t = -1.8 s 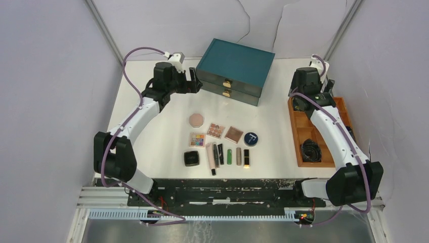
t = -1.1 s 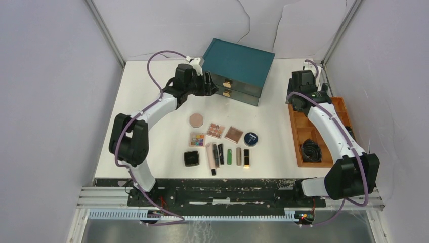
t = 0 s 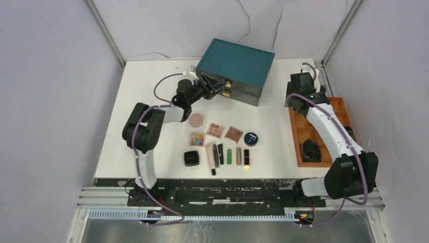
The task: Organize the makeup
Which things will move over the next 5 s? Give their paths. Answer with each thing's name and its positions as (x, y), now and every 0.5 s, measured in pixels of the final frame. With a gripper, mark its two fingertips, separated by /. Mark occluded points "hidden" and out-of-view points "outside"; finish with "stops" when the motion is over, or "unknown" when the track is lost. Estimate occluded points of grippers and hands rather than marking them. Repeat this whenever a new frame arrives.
clear drawer with gold handle: (229, 82) (229, 82) (229, 82) (229, 82) (229, 84) (227, 89) (225, 94) stops
robot's left gripper: (223, 89)/(227, 83) (225, 89)/(228, 83) (226, 89)/(228, 84) (228, 85)/(229, 82) (228, 87)/(229, 84) (225, 95)/(225, 92) (222, 100)/(223, 98) (220, 112)/(225, 105) (207, 112)/(217, 109) (180, 115)/(196, 114) (175, 117)/(192, 116)
robot's right gripper: (295, 103)/(316, 106) (295, 104)/(316, 106) (294, 105)/(316, 107) (294, 106)/(315, 108) (294, 107)/(314, 109) (293, 107)/(314, 109) (292, 108)/(312, 110) (291, 108)/(312, 110) (283, 111)/(303, 113) (252, 135)/(269, 135) (241, 153)/(253, 153)

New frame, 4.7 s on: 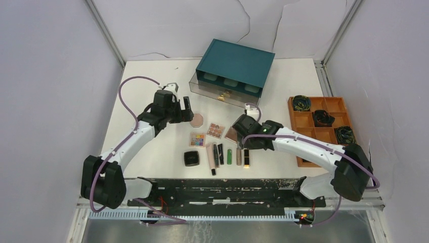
black and gold lipstick: (247, 158) (247, 158) (247, 159) (250, 160) (240, 134) (235, 95) (246, 86) (246, 97) hidden (246, 101) (246, 101)
robot's left gripper: (176, 116)/(192, 115) (175, 117)/(192, 116) (175, 119)/(192, 118) (175, 119)/(192, 118) (176, 120)/(193, 119) (177, 121)/(194, 119) (178, 122)/(194, 121) stops
robot's right gripper: (242, 145)/(257, 144) (244, 157)/(256, 158) (243, 156)/(254, 157) (249, 157)/(252, 157) (238, 133)/(243, 132) (233, 90)/(237, 90) (244, 81)/(248, 82) (237, 86)/(254, 86) (232, 90)/(251, 88) (238, 156)/(252, 151) (233, 156)/(244, 154)

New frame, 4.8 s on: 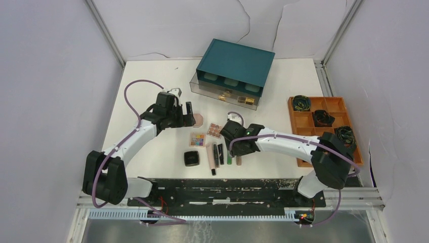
rose gold lipstick tube: (239, 156) (239, 157) (230, 131) (224, 105) (234, 87) (236, 88) (234, 90) (232, 89) (234, 90) stops
green lip balm tube: (229, 156) (229, 156) (229, 156) (229, 156) (229, 156) (229, 156) (229, 156) (229, 156) (231, 156) (232, 155) (230, 121)
robot's right gripper: (232, 155)/(244, 151) (236, 156)/(245, 154) (241, 155)/(241, 155) (223, 94)/(225, 94) (233, 83)/(235, 83) (230, 80)/(245, 81) (216, 117)/(230, 113) (227, 152)/(237, 149) (228, 157)/(235, 155) (232, 156)/(232, 156) (218, 114)/(220, 114)

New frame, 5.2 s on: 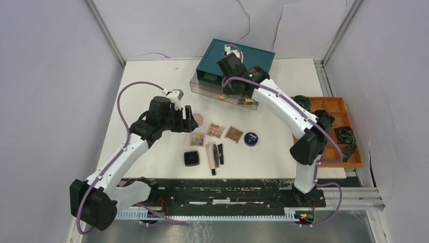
green lip balm tube: (227, 92) (236, 88) (239, 90) (234, 97) stops
pink tube with black cap: (211, 159) (211, 159) (211, 159) (211, 159) (210, 159) (209, 159) (216, 131) (222, 89) (213, 69) (211, 78) (208, 91)
robot's left gripper: (184, 124)/(198, 125) (195, 135)/(207, 139) (200, 146)/(213, 149) (204, 153)/(214, 156) (204, 155)/(214, 156) (207, 155)/(211, 155) (214, 139)/(214, 139) (221, 88)/(221, 88) (212, 59)/(212, 59) (209, 72)/(211, 71) (209, 76)/(219, 71)
robot's right gripper: (227, 91)/(228, 91) (238, 84)/(239, 84) (235, 81)/(250, 81) (238, 81)/(253, 81) (240, 87)/(255, 87) (242, 90)/(257, 90) (244, 90)/(259, 89) (252, 85)/(267, 85) (259, 88)/(274, 89) (262, 90)/(277, 91) (261, 90)/(278, 91)

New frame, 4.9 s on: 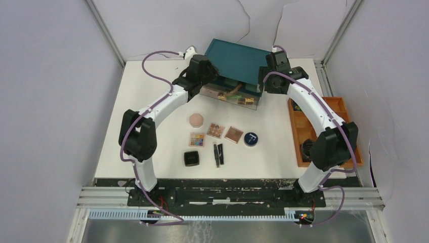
slim grey makeup pencil: (216, 156) (216, 156) (216, 156) (215, 156) (212, 158) (208, 159) (207, 159) (206, 159) (209, 151) (227, 95) (218, 74)
robot's left gripper: (209, 76)/(218, 70) (212, 117)/(224, 117) (205, 151)/(215, 150) (212, 152)/(220, 152) (215, 152)/(220, 152) (206, 154)/(213, 153) (206, 154)/(211, 154) (203, 156)/(210, 156) (209, 151)/(209, 151) (228, 85)/(228, 85) (219, 62)/(219, 62)
robot's right gripper: (261, 90)/(278, 91) (261, 91)/(278, 92) (260, 97)/(276, 99) (261, 97)/(277, 99) (265, 96)/(282, 97) stops

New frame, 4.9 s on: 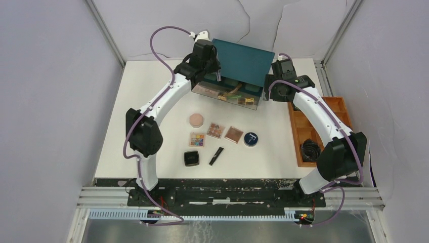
slim grey makeup pencil: (218, 72) (217, 83) (220, 86) (222, 87) (221, 87) (221, 87) (221, 87) hidden (221, 87) stops
slim black makeup tube: (216, 156) (216, 156) (216, 156) (216, 156) (216, 156) (216, 156) (218, 151) (230, 101) (230, 89) (229, 92) (229, 93)
robot's left gripper: (218, 64)/(218, 64) (215, 80)/(216, 80) (209, 73)/(220, 70) (213, 114)/(224, 118) (207, 147)/(217, 152) (211, 156)/(221, 162) (216, 156)/(217, 156) (235, 92)/(237, 92) (228, 78)/(234, 80) (214, 75)/(227, 77) (191, 80)/(199, 81)
robot's right gripper: (267, 98)/(284, 99) (267, 98)/(284, 99) (266, 99)/(283, 100) (266, 99)/(283, 100) (265, 100)/(281, 101) (266, 101)/(282, 103) (267, 103)/(283, 104) (267, 103)/(283, 104) (266, 103)/(283, 104) (272, 101)/(274, 101) (250, 105)/(250, 105)

